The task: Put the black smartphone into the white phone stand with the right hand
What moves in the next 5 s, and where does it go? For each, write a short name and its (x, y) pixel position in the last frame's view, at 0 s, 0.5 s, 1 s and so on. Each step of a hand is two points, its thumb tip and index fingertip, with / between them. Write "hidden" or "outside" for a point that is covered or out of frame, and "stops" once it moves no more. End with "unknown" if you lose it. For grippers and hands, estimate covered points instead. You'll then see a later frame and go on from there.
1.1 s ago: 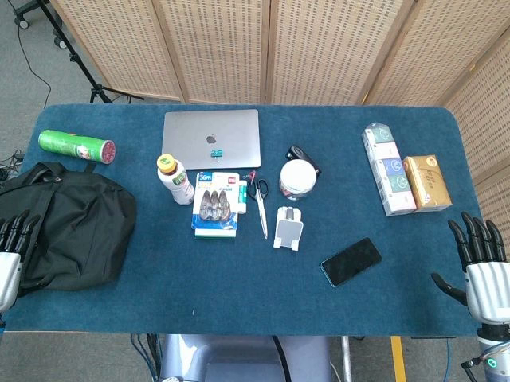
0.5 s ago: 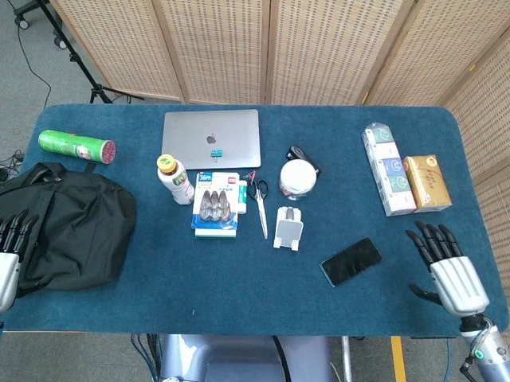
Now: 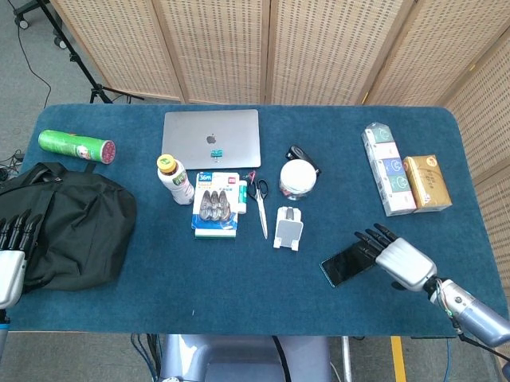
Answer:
black smartphone: (351, 262) (351, 262) (351, 262) (352, 261) (357, 260) (342, 235) (313, 210) (298, 208) (300, 212) (298, 215) (293, 219)
right robot hand: (393, 285)/(355, 242) (379, 286)/(338, 250) (365, 287)/(326, 252) (362, 280)/(331, 252) (362, 274)/(337, 248) (344, 254)/(319, 231) (316, 231)/(285, 219) (306, 222)/(270, 218) (310, 223)/(278, 205) (309, 225)/(275, 209) (306, 228)/(269, 214)

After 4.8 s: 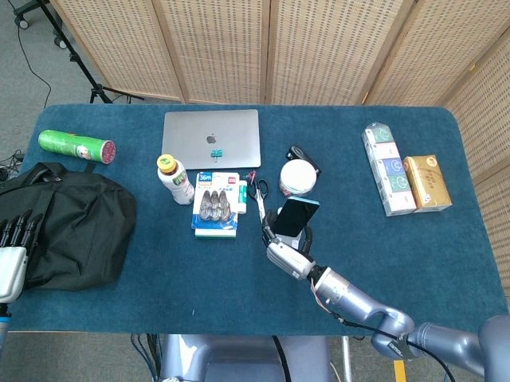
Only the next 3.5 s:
right robot hand: (307, 227)/(271, 212) (305, 229)/(266, 217) (303, 232)/(264, 222) (307, 234)/(268, 224) (310, 234)/(271, 225) (307, 236)/(266, 227) (310, 232)/(268, 220) (324, 214)/(305, 188)

